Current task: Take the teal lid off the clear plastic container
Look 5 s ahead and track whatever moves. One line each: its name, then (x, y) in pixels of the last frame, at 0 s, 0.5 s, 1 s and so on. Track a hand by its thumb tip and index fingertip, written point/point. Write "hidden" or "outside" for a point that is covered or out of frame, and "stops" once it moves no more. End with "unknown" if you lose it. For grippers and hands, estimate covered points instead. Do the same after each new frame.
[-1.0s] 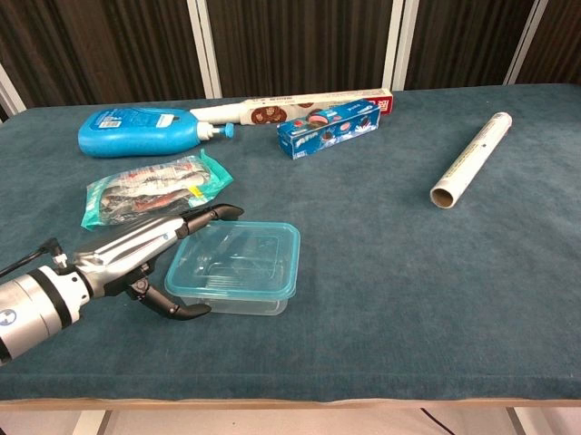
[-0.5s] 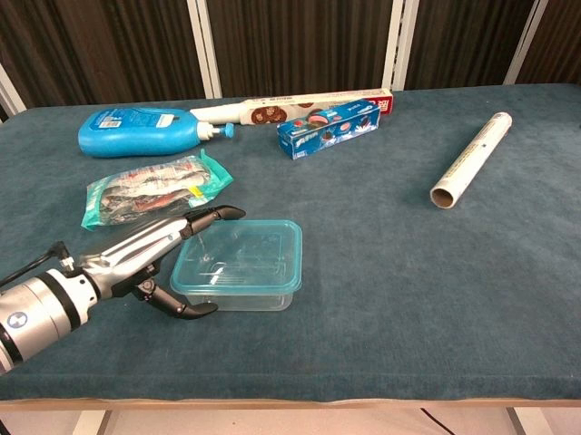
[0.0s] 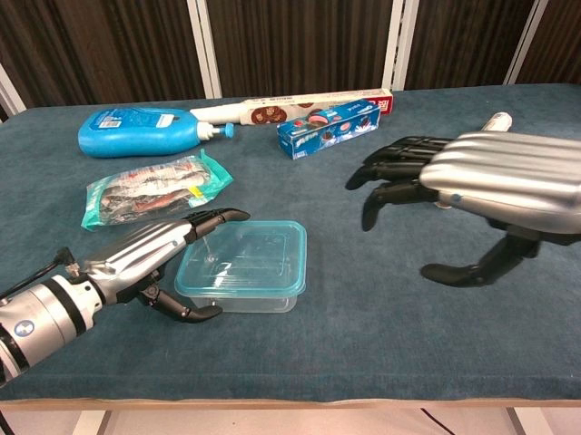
teal plastic lid: (243, 257) (245, 258) (245, 258) (244, 258) (242, 257) (241, 257) (240, 256) (239, 254) (235, 249) (234, 246) (231, 247)
left robot hand: (221, 309)/(250, 216) (225, 312)/(253, 217) (226, 312)/(253, 217) (227, 312)/(251, 217) (225, 312)/(250, 217) (224, 312)/(249, 217) (222, 311)/(248, 217) (222, 312)/(249, 219) (218, 311)/(241, 219) (217, 314)/(244, 221) (215, 316)/(237, 219)
right robot hand: (421, 270)/(366, 229) (335, 289)/(290, 254) (306, 302)/(270, 271) (289, 304)/(262, 276) (282, 299)/(261, 272) (282, 296)/(261, 270) (281, 293)/(260, 266) (279, 287)/(259, 260) (272, 274)/(261, 252) (271, 264)/(266, 246) (259, 270)/(271, 257)

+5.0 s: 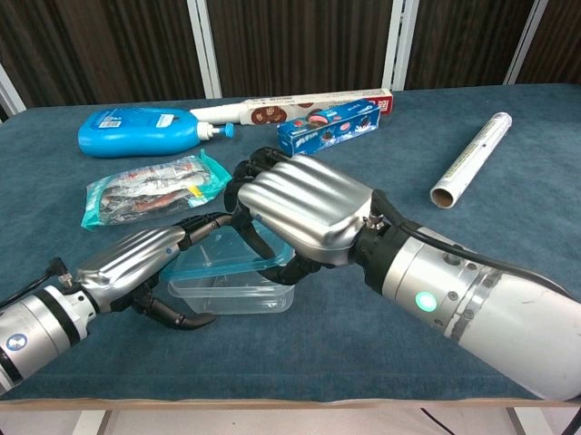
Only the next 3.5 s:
teal plastic lid: (231, 247) (234, 229) (240, 213) (282, 174) (371, 165) (457, 221) (462, 247) (460, 260)
clear plastic container: (235, 270) (237, 256) (236, 255) (244, 232) (238, 232) stops
left robot hand: (215, 316)/(237, 219) (212, 298)/(231, 192) (198, 287)/(217, 184) (147, 239)/(158, 152) (72, 215)/(83, 129) (19, 229)/(38, 140) (10, 228)/(29, 136) outside
right robot hand: (259, 270)/(271, 257) (263, 256)/(280, 245) (268, 240)/(288, 229) (305, 204)/(331, 194) (393, 192)/(421, 184) (480, 246)/(489, 225) (497, 281)/(435, 202) outside

